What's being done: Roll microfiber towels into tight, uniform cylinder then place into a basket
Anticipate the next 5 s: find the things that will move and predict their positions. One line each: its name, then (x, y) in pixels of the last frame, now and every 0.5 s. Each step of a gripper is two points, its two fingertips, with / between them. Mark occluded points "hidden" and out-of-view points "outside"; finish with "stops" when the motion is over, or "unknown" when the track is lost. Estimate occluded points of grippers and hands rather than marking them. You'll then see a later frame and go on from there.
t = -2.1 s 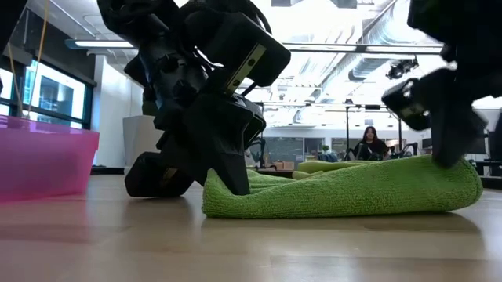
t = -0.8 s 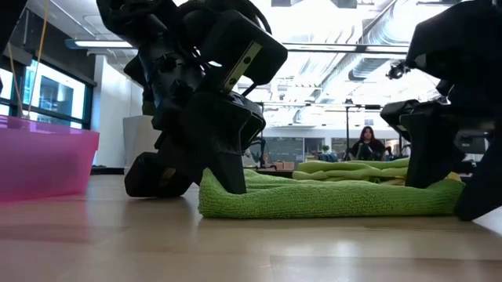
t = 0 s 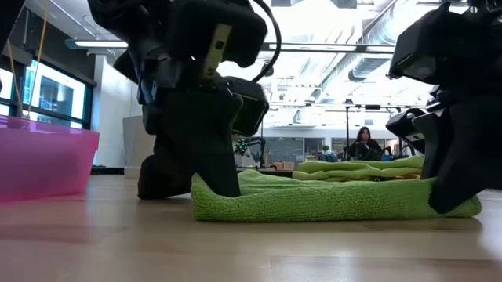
green microfiber towel: (331, 198) (344, 193) (343, 194) (342, 195) (339, 197) (335, 200) (328, 198) (318, 195) (309, 202) (303, 203) (290, 204)
left gripper: (231, 197)/(220, 193) (250, 193)/(227, 189) (248, 190)/(242, 183) (245, 187)/(256, 178) (241, 187)/(252, 179) (235, 190)/(238, 184) (232, 182)/(226, 181) (231, 177)/(220, 178) (227, 205)/(215, 197) stops
right gripper: (438, 211)/(426, 194) (446, 213)/(432, 195) (445, 213)/(432, 195) (444, 212)/(432, 194) (459, 208)/(444, 192) (485, 200)/(466, 189) (495, 196)/(473, 186) (479, 197)/(460, 184) (458, 197)/(444, 183) (500, 128)/(437, 128) (442, 223)/(399, 190)

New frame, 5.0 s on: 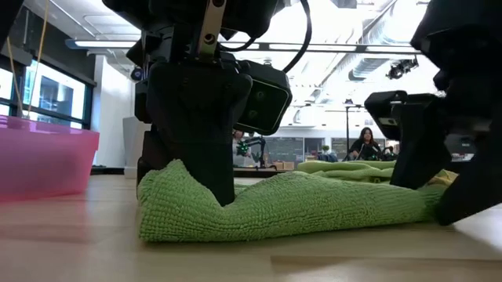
green microfiber towel: (290, 204) (287, 201) (287, 201) (292, 197) (303, 194) (311, 192) (305, 198) (300, 203) (298, 206) (300, 204) (303, 206)
left gripper: (226, 205)/(214, 197) (237, 186)/(224, 184) (220, 175)/(234, 170) (221, 132)/(227, 128) (209, 156)/(221, 151) (197, 178)/(213, 171) (186, 194)/(199, 185) (176, 210)/(185, 198) (169, 221)/(177, 207) (168, 224)/(176, 208) (166, 226)/(175, 210)
right gripper: (442, 223)/(399, 190) (417, 217)/(393, 195) (417, 215)/(404, 195) (426, 216)/(413, 195) (421, 212)/(411, 194) (418, 209)/(411, 194) (423, 208)/(414, 194) (428, 207)/(417, 195) (441, 190)/(419, 183) (466, 150)/(418, 152) (491, 164)/(440, 162)

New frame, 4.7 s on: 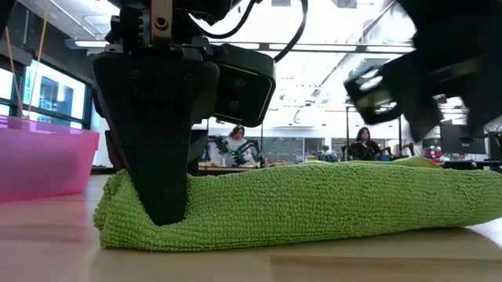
green microfiber towel: (301, 204) (304, 208) (299, 209) (296, 211) (282, 208) (266, 205) (271, 207) (279, 206) (291, 195) (290, 196) (292, 201)
left gripper: (168, 225)/(176, 209) (166, 227)/(174, 211) (163, 228)/(172, 211) (155, 219)/(167, 206) (124, 203)/(154, 195) (96, 199)/(146, 190) (104, 202)/(150, 192) (134, 185)/(169, 180) (192, 107)/(216, 122) (157, 83)/(204, 101) (130, 173)/(180, 163)
right gripper: (475, 133)/(418, 139) (500, 185)/(455, 176) (496, 214)/(461, 191) (496, 224)/(479, 199) (498, 202)/(480, 190) (486, 191)/(448, 184) (468, 200)/(442, 191) (456, 207)/(438, 197) (460, 208)/(441, 197) stops

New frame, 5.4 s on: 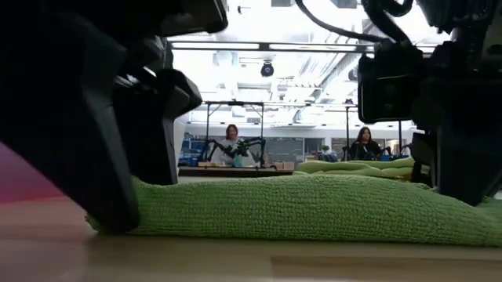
green microfiber towel: (298, 210) (245, 220) (237, 216) (228, 207) (223, 204) (220, 204) (205, 204) (194, 207) (192, 210) (219, 202) (275, 196)
left gripper: (122, 231)/(165, 205) (91, 233)/(123, 210) (89, 217)/(117, 203) (73, 208)/(103, 197) (65, 218)/(91, 201) (62, 219)/(88, 201) (59, 220)/(86, 201) (51, 221)/(79, 202) (42, 216)/(73, 199) (22, 176)/(61, 172) (111, 191)/(137, 179)
right gripper: (460, 208)/(442, 197) (447, 208)/(431, 197) (437, 205)/(421, 195) (441, 194)/(418, 186) (468, 185)/(420, 173) (482, 190)/(394, 162) (424, 246)/(358, 193) (392, 239)/(345, 193) (364, 222)/(352, 194) (423, 224)/(399, 199) (410, 185)/(388, 179)

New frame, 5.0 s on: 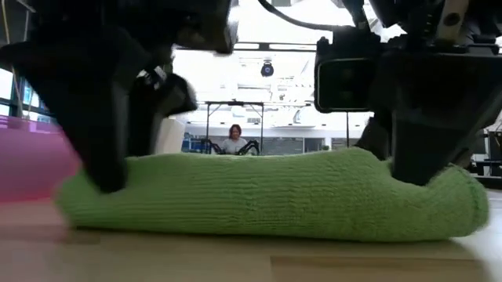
green microfiber towel: (275, 196) (286, 198) (292, 199) (307, 200) (279, 197) (260, 196) (245, 196) (248, 196) (251, 196) (242, 205) (258, 201)
left gripper: (111, 191)/(137, 179) (94, 114)/(143, 113) (85, 163)/(139, 151) (142, 216)/(174, 191) (127, 225)/(153, 201) (94, 231)/(125, 205) (61, 238)/(100, 209) (75, 236)/(110, 208) (88, 233)/(119, 207) (92, 233)/(122, 207) (96, 200)/(125, 185)
right gripper: (410, 185)/(388, 179) (423, 203)/(406, 192) (423, 209)/(408, 196) (422, 209)/(407, 197) (426, 212)/(406, 197) (459, 188)/(406, 168) (499, 158)/(406, 133) (497, 170)/(402, 141) (496, 182)/(398, 149) (467, 248)/(402, 190) (449, 237)/(403, 193)

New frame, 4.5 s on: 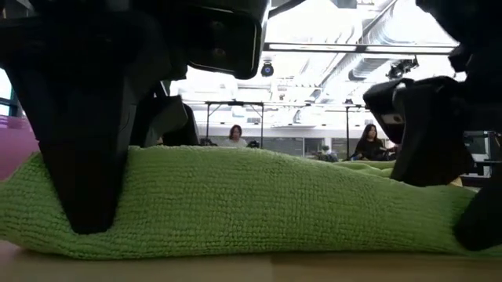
green microfiber towel: (242, 205) (258, 201) (275, 197) (294, 195) (316, 198) (333, 203) (342, 209) (295, 215) (256, 217) (273, 213) (273, 210)
left gripper: (92, 233)/(122, 207) (96, 200)/(125, 185) (100, 168)/(127, 162) (115, 146)/(144, 143) (147, 141)/(184, 129) (178, 166)/(214, 143) (192, 210)/(218, 183) (126, 230)/(162, 203) (36, 243)/(80, 212) (42, 238)/(79, 209) (112, 220)/(144, 200)
right gripper: (467, 248)/(402, 190) (449, 237)/(403, 193) (430, 227)/(403, 196) (432, 223)/(415, 199) (462, 228)/(443, 203) (480, 231)/(460, 205) (481, 232)/(461, 206) (458, 228)/(438, 202) (461, 195)/(417, 179) (500, 132)/(444, 128) (500, 138)/(480, 126)

